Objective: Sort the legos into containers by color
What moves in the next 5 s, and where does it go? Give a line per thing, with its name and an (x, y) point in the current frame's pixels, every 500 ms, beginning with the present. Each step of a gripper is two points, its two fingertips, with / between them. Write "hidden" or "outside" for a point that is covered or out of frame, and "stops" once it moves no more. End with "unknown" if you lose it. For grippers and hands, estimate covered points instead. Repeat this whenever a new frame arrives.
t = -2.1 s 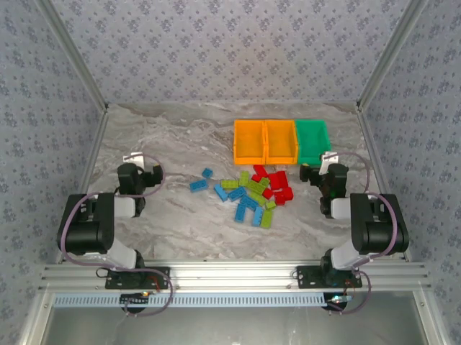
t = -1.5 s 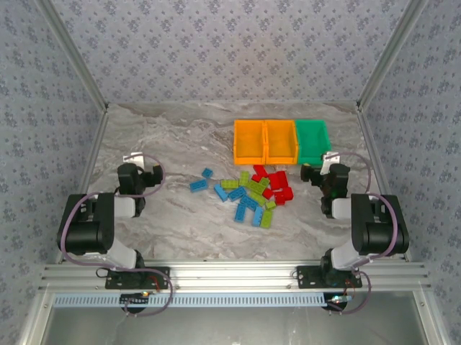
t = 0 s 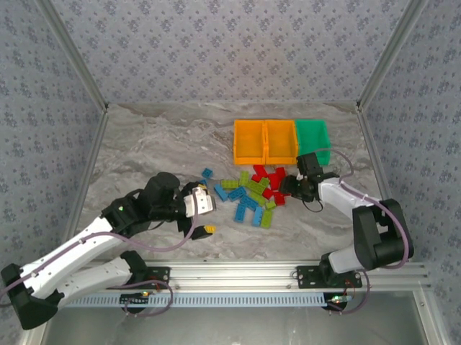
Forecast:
small red lego brick: (286, 191) (285, 189) hidden hidden hidden hidden (304, 145) (304, 145) (304, 145) hidden hidden
robot's left gripper: (209, 196)/(214, 226) (205, 197)/(211, 227) (202, 195)/(209, 225) (199, 190)/(208, 219) (196, 186)/(207, 215) (196, 187)/(207, 215) (198, 189)/(208, 218) (198, 190)/(208, 218) (198, 190)/(208, 218) (197, 189)/(207, 218) (194, 187)/(205, 215)
robot's right gripper: (283, 188)/(297, 193) (280, 185)/(294, 190) (282, 184)/(290, 187) (306, 140)/(314, 142) (307, 135)/(317, 139) (294, 140)/(307, 144) (264, 202)/(278, 204) (266, 204)/(279, 208) (272, 203)/(281, 207) (280, 141)/(289, 144) (274, 138)/(285, 142)

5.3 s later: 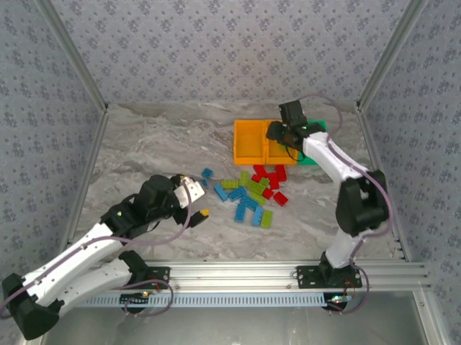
small blue lego brick: (207, 172) hidden hidden hidden hidden hidden hidden (255, 148) stops
robot's left gripper: (191, 184)/(206, 208) (188, 168)/(212, 172) (197, 175)/(215, 179) (205, 174)/(212, 176) (241, 137)/(248, 140) (248, 140)/(257, 144) (241, 147)/(251, 153) (202, 181)/(213, 211) (204, 185)/(213, 215) (204, 185)/(213, 214) (201, 189)/(211, 218)
robot's right gripper: (272, 132)/(287, 137) (260, 182)/(282, 182) (266, 193)/(291, 193) (265, 192)/(290, 194) (270, 185)/(296, 189) (276, 187)/(301, 193) (281, 184)/(306, 192) (276, 172)/(292, 179) (281, 170)/(288, 173) (300, 150)/(311, 155) (281, 171)/(294, 175)

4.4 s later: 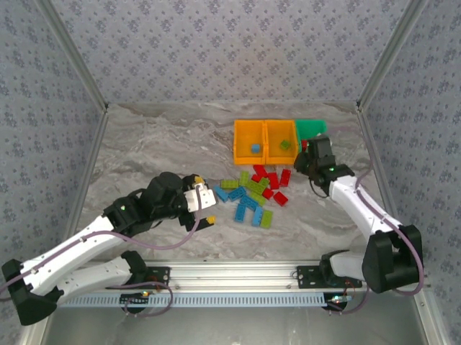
red lego brick: (285, 178) (286, 178) (286, 179) hidden (312, 146) stops
robot's left gripper: (204, 185)/(213, 215) (202, 188)/(211, 217) (200, 188)/(210, 217) (198, 187)/(208, 215) (197, 188)/(208, 215) (186, 167)/(211, 178) (181, 185)/(203, 178) (190, 188)/(206, 182) (199, 179)/(205, 178) (232, 137)/(237, 136) (246, 131)/(257, 132)
robot's right gripper: (300, 161)/(307, 164) (281, 167)/(297, 171) (286, 175)/(293, 178) (310, 134)/(317, 137) (309, 133)/(322, 137) (276, 135)/(294, 136) (254, 192)/(276, 183) (254, 193)/(277, 184) (253, 192)/(276, 183) (261, 185)/(286, 179) (269, 186)/(294, 184)

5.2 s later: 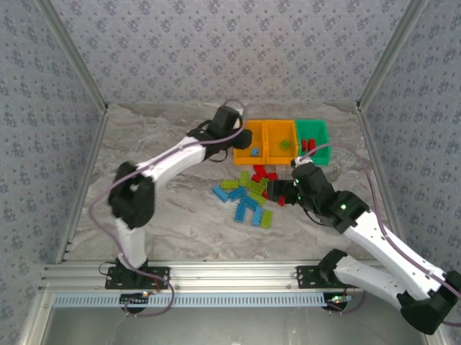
red lego brick: (280, 198) (281, 199) (282, 203) (283, 258) (261, 275) (258, 276) hidden hidden hidden hidden hidden
robot's left gripper: (238, 135)/(248, 136) (200, 157)/(213, 171) (198, 180)/(208, 202) (199, 180)/(209, 207) (200, 181)/(210, 209) (203, 183)/(212, 211) (205, 185)/(213, 213) (205, 185)/(213, 214) (206, 186)/(214, 214) (204, 184)/(212, 213) (198, 179)/(211, 202)
robot's right gripper: (272, 185)/(298, 185) (278, 205)/(298, 204) (275, 199)/(284, 198) (279, 185)/(296, 187) (272, 229)/(297, 231) (248, 263)/(275, 261) (249, 276)/(272, 272) (254, 277)/(268, 276) (289, 186)/(301, 191) (309, 137)/(322, 145) (287, 159)/(308, 166)

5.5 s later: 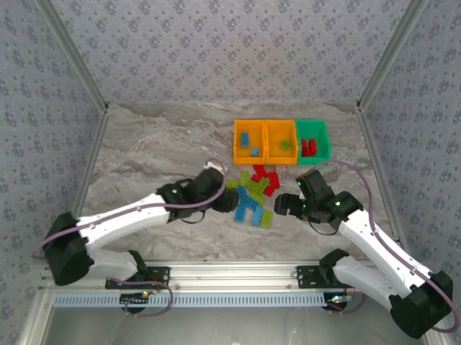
blue lego brick: (240, 212) hidden hidden hidden (250, 141) stops
blue lego brick: (257, 216) (257, 216) (257, 216) (257, 216) (257, 216) (257, 216) (257, 216) hidden hidden (255, 138) (255, 138)
robot's left gripper: (215, 191)/(234, 196) (231, 210)/(245, 214) (237, 202)/(244, 204) (242, 126)/(251, 127) (239, 130)/(251, 133) (185, 163)/(200, 180) (188, 184)/(200, 212) (187, 185)/(199, 213) (183, 184)/(197, 211) (186, 185)/(199, 213) (193, 190)/(204, 218)
robot's right gripper: (279, 207)/(301, 212) (280, 210)/(303, 217) (279, 207)/(301, 214) (278, 200)/(301, 208) (274, 200)/(296, 207) (251, 211)/(265, 213) (253, 215)/(264, 215) (252, 184)/(258, 184) (249, 132)/(260, 132) (265, 164)/(285, 167) (263, 219)/(281, 221)

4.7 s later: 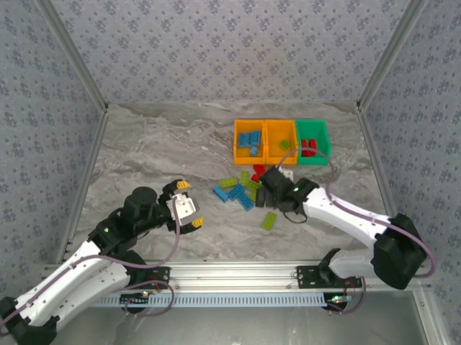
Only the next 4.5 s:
green lego brick: (269, 221) hidden hidden hidden (280, 141) stops
green lego brick: (257, 198) hidden (257, 198) (257, 198) (257, 198) (257, 198) hidden hidden (258, 188) (275, 143)
robot's right gripper: (263, 198)/(289, 200) (267, 224)/(279, 225) (283, 170)/(291, 172) (275, 130)/(289, 134) (274, 160)/(289, 162) (260, 204)/(273, 202) (256, 204)/(268, 199) (256, 204)/(264, 200) (257, 205)/(263, 202) (280, 135)/(287, 135)

